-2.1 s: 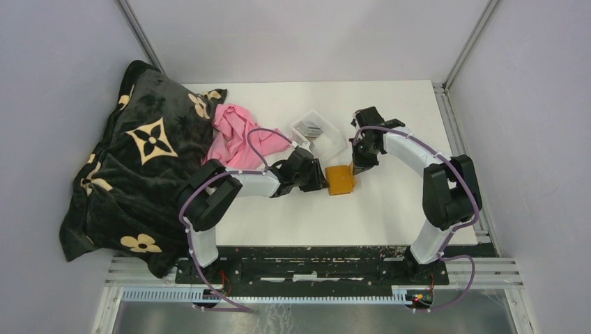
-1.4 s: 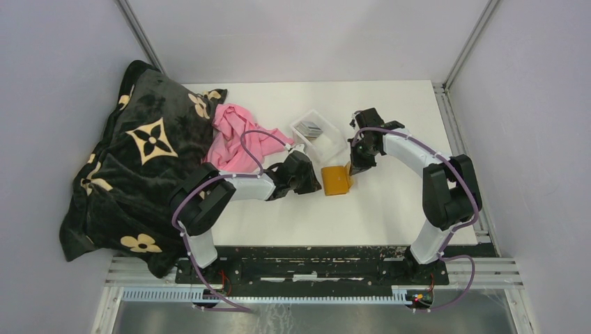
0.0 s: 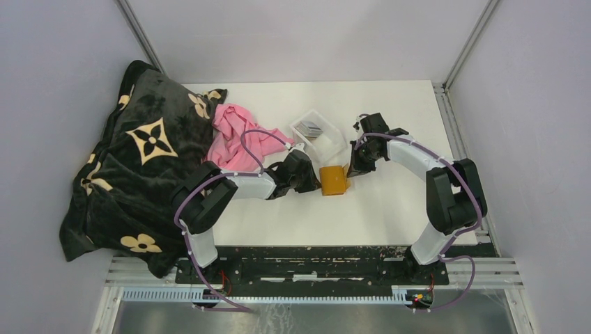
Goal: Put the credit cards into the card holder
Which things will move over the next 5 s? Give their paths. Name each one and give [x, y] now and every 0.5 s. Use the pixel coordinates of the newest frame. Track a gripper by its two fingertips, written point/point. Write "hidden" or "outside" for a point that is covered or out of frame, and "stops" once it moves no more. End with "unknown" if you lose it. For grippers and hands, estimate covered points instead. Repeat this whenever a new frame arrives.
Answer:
gold credit card: [345, 177] [344, 177] [344, 177] [341, 174] [337, 170] [326, 175] [318, 179] stops
orange card holder: [333, 180] [333, 180] [332, 180] [331, 180] [329, 178] [323, 179] [317, 180] [313, 182] stops
robot's left gripper: [317, 186]/[319, 186] [317, 187]/[319, 186] [317, 187]/[319, 186] [317, 187]/[319, 186] [316, 188]/[318, 188] [313, 191]/[314, 191] [310, 195]/[311, 195] [286, 207]/[289, 206] [292, 190]/[296, 189] [300, 190]/[304, 189] [299, 189]/[302, 189]
robot's right gripper: [348, 175]/[348, 175] [346, 176]/[346, 176] [347, 176]/[347, 176] [346, 174]/[346, 174] [341, 170]/[341, 170] [327, 173]/[327, 173] [319, 179]/[319, 179] stops

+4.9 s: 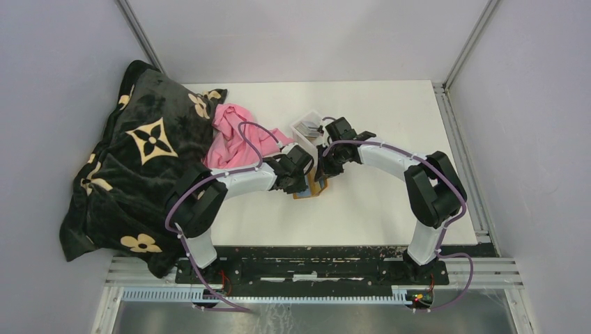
robot's left gripper: [299, 189]/[302, 189] [299, 190]/[301, 189] [298, 190]/[300, 189] [296, 190]/[298, 189] [295, 190]/[297, 189] [295, 190]/[297, 190] [293, 190]/[295, 189] [293, 190]/[295, 190] [290, 190]/[293, 189] [285, 190]/[291, 189] [274, 193]/[283, 192]

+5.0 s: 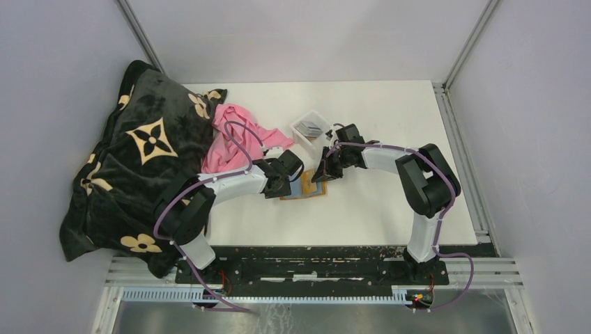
robot's left gripper: [273, 194]/[282, 192] [268, 195]/[275, 194] [269, 193]/[275, 192] [269, 193]/[275, 192] [272, 192]/[277, 192] [279, 190]/[284, 189] [282, 189]/[286, 189] stops

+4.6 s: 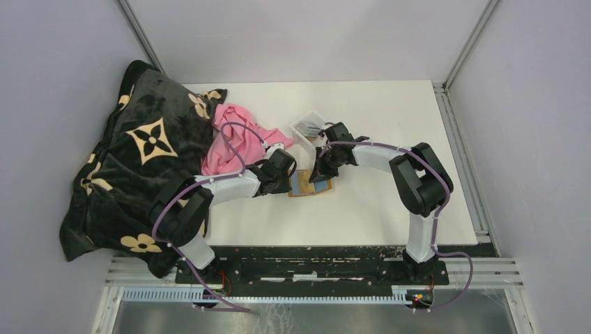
orange card holder: [310, 182] [313, 183] [316, 185] [320, 186] [319, 188] [320, 188] [320, 188] [320, 187] [323, 186] [328, 184] [329, 184]
robot's left gripper: [284, 188]/[287, 188] [286, 188]/[289, 188] [290, 188]/[292, 188] [293, 188]/[294, 188] [296, 190]/[297, 190] [297, 190]/[298, 190] [297, 190]/[299, 190] [288, 192]/[292, 191] [284, 191]/[288, 191] [296, 179]/[301, 179] [308, 169]/[313, 169]
robot's right gripper: [311, 181]/[311, 181] [307, 184]/[311, 184] [308, 185]/[315, 186] [310, 186]/[320, 187] [311, 189]/[318, 189] [310, 188]/[318, 187] [309, 187]/[320, 184] [309, 184]/[321, 181] [318, 176]/[330, 173] [328, 182]/[338, 180] [327, 182]/[337, 181]

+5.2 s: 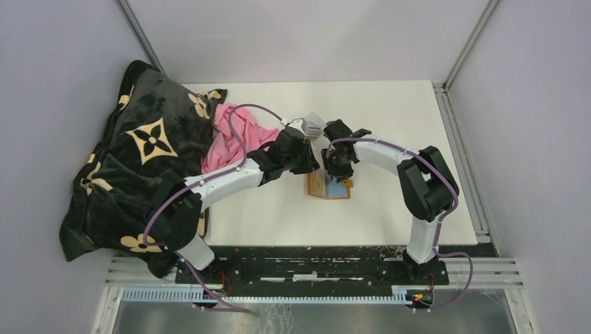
robot's left gripper: [315, 167]/[318, 166] [313, 183]/[316, 183] [309, 191]/[312, 191] [309, 191]/[312, 191] [304, 188]/[309, 188] [305, 167]/[311, 167] [284, 125]/[308, 122] [275, 135]/[296, 128] [273, 139]/[293, 130] [274, 143]/[294, 135] [275, 144]/[294, 135]
robot's right gripper: [327, 182]/[336, 181] [329, 182]/[338, 181] [331, 182]/[341, 181] [334, 183]/[343, 182] [334, 181]/[344, 180] [327, 159]/[339, 158] [324, 92]/[342, 89] [308, 109]/[326, 102] [301, 111]/[315, 105] [298, 125]/[311, 120] [300, 127]/[312, 124]

